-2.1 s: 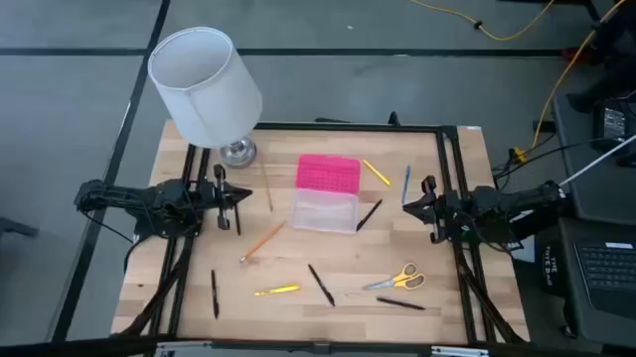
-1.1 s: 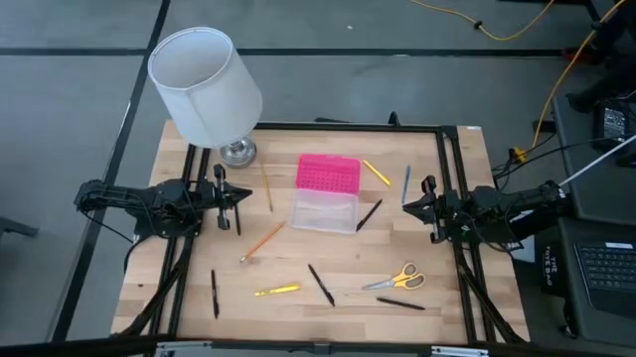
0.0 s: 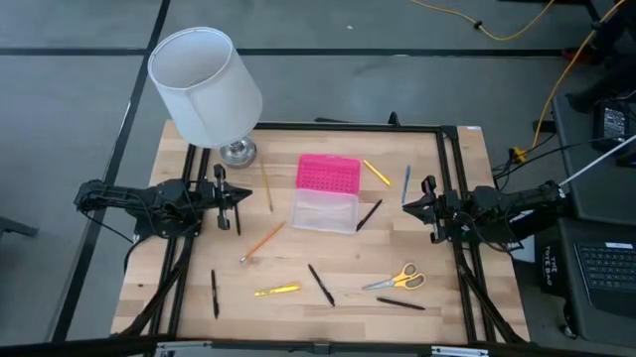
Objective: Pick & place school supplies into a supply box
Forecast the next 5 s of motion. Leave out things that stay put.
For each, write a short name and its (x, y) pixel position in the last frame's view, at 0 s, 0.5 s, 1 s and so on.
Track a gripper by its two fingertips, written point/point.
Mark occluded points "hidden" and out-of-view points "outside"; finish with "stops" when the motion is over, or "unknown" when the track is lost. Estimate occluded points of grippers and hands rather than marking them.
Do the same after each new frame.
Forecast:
robot's right gripper: (404, 209)/(403, 207) (404, 209)/(403, 207) (404, 209)/(403, 207) (404, 209)/(403, 207) (404, 209)/(403, 207) (404, 209)/(403, 207) (404, 209)/(403, 207) (404, 209)/(403, 207) (403, 199)/(403, 196) (404, 190)/(404, 188) (401, 188)/(401, 187)

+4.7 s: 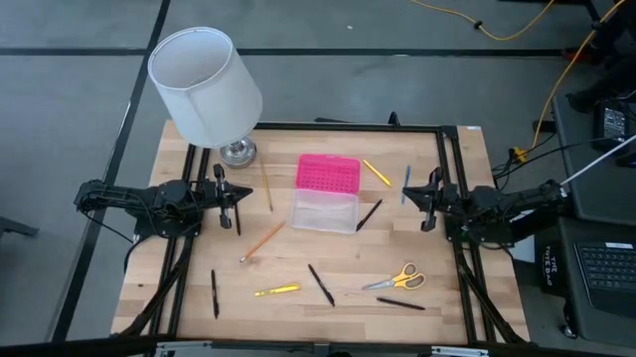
robot's left gripper: (253, 191)/(253, 191) (255, 191)/(255, 192) (264, 193)/(264, 193) (267, 194)/(267, 194) (267, 193)/(267, 194) (269, 187)/(269, 187) stops
robot's right gripper: (402, 191)/(403, 189) (397, 185)/(398, 185) (386, 183)/(386, 183) (376, 189)/(377, 188) (380, 185)/(381, 183) (386, 185)/(386, 185) (399, 177)/(399, 177) (404, 179)/(405, 178) (410, 182)/(411, 181) (401, 186)/(410, 185) (403, 186)/(411, 186)

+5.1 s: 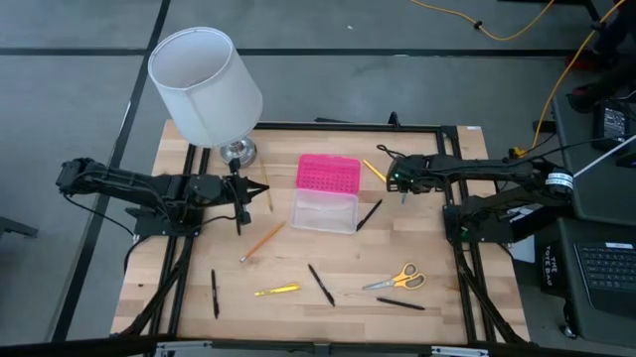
blue pen: (405, 185) (405, 185) (405, 184) (405, 183) (405, 183) (406, 184) (406, 184) (400, 184) (385, 184) (369, 183) (355, 187)
robot's right gripper: (404, 186)/(412, 186) (403, 185)/(411, 186) (402, 185)/(411, 185) (403, 186)/(411, 186) (403, 187)/(410, 188) (404, 189)/(408, 190) (405, 189)/(407, 189) (400, 186)/(402, 186) (389, 176)/(391, 175) (370, 175)/(371, 173) (352, 189)/(352, 186)

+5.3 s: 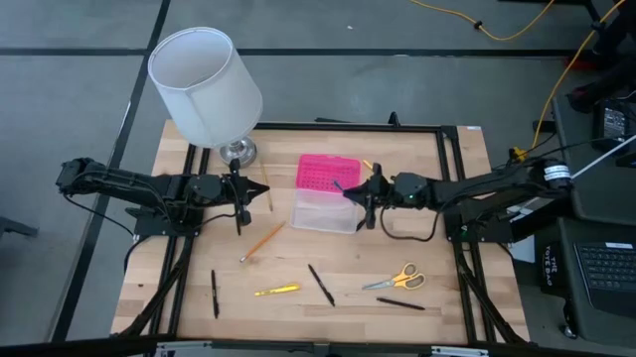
blue pen: (347, 193) (340, 195) (324, 198) (323, 203) (322, 207) (321, 210) stops
robot's right gripper: (343, 195)/(343, 192) (335, 196)/(335, 194) (325, 202)/(326, 200) (326, 203)/(327, 201) (326, 212)/(328, 210) (325, 209)/(326, 207) (324, 208)/(325, 206) (323, 208)/(325, 206) (323, 207)/(326, 203) (329, 200)/(332, 194) (339, 205)/(341, 200)

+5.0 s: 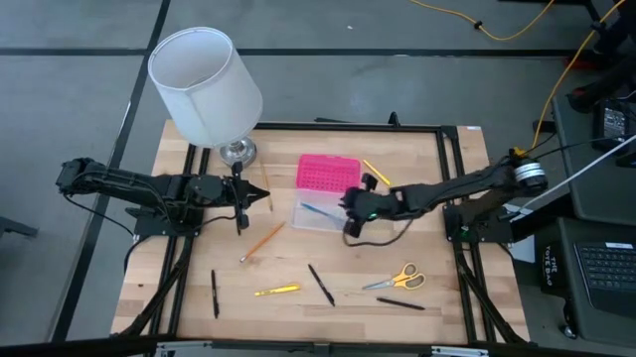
robot's left gripper: (270, 194)/(270, 194) (273, 209)/(273, 209) (274, 216)/(274, 216) (267, 234)/(267, 234) (264, 237)/(264, 237) (254, 232)/(254, 233) (254, 234)/(254, 234) (252, 232)/(255, 237) (254, 236)/(259, 242) (258, 237)/(263, 243) (261, 239)/(266, 245)

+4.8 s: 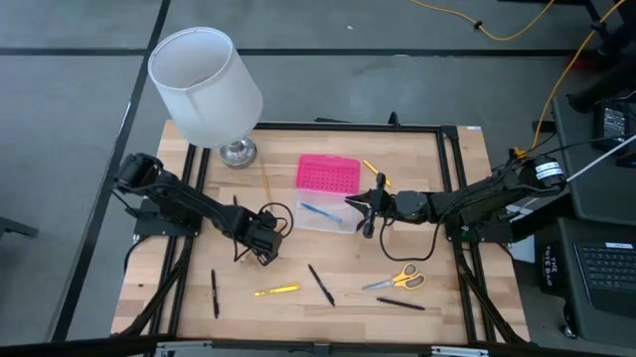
orange pencil: (262, 242) (262, 242) (262, 242) (262, 242) (264, 243) (264, 242) (270, 236) (279, 228) (287, 221) (298, 216) (322, 206)
robot's left gripper: (259, 237)/(264, 244) (260, 241)/(264, 247) (260, 241)/(264, 248) (262, 243)/(264, 246) (262, 244)/(262, 245) (261, 244)/(261, 245) (267, 235)/(267, 236) (284, 233)/(283, 234) (292, 221)/(292, 222) (303, 215)/(303, 216) (322, 205)/(322, 206)

